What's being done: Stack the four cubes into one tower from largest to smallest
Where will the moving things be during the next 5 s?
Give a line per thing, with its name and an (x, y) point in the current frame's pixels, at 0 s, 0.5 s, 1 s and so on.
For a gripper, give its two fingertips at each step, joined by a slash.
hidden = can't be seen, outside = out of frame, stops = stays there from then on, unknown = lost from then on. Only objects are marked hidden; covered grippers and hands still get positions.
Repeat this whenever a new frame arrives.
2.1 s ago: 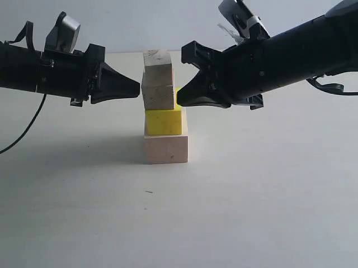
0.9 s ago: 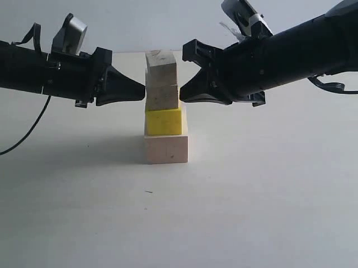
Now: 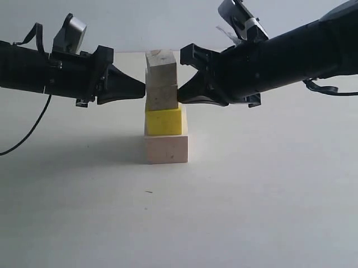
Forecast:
robot's right gripper: (177, 98)/(178, 99) (175, 99)/(175, 99) (191, 108)/(191, 108) (187, 95)/(187, 95) (182, 98)/(182, 98) (180, 97)/(181, 97) (176, 97)/(177, 97) (180, 105)/(180, 105) (189, 94)/(189, 94) (183, 97)/(183, 97) (177, 98)/(177, 98)

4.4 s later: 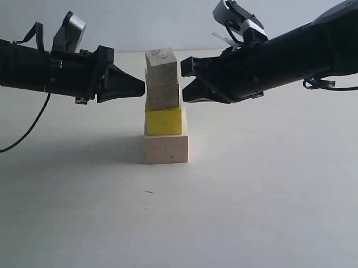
robot's left gripper: (147, 90)/(147, 90) (147, 90)/(147, 90) (147, 90)/(147, 90) (137, 80)/(137, 80) (141, 71)/(141, 71) (142, 69)/(142, 69) (142, 69)/(142, 69) (142, 69)/(142, 69) (141, 69)/(141, 69) (146, 65)/(146, 65) (146, 63)/(146, 63)
robot's right gripper: (183, 97)/(184, 97) (178, 98)/(178, 98) (179, 97)/(179, 97) (189, 76)/(189, 76) (182, 75)/(182, 75) (180, 76)/(180, 76) (177, 77)/(177, 77) (175, 79)/(175, 79) (178, 77)/(179, 77) (178, 76)/(178, 76) (174, 78)/(174, 78)

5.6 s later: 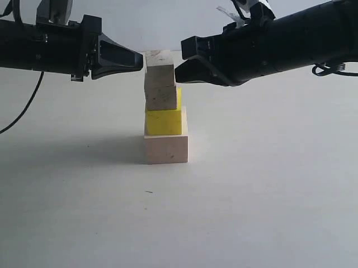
robot's left gripper: (146, 63)/(146, 63) (67, 28)/(67, 28) outside outside outside outside outside outside outside outside outside
robot's right gripper: (175, 78)/(175, 78) (225, 37)/(225, 37) outside outside outside outside stops

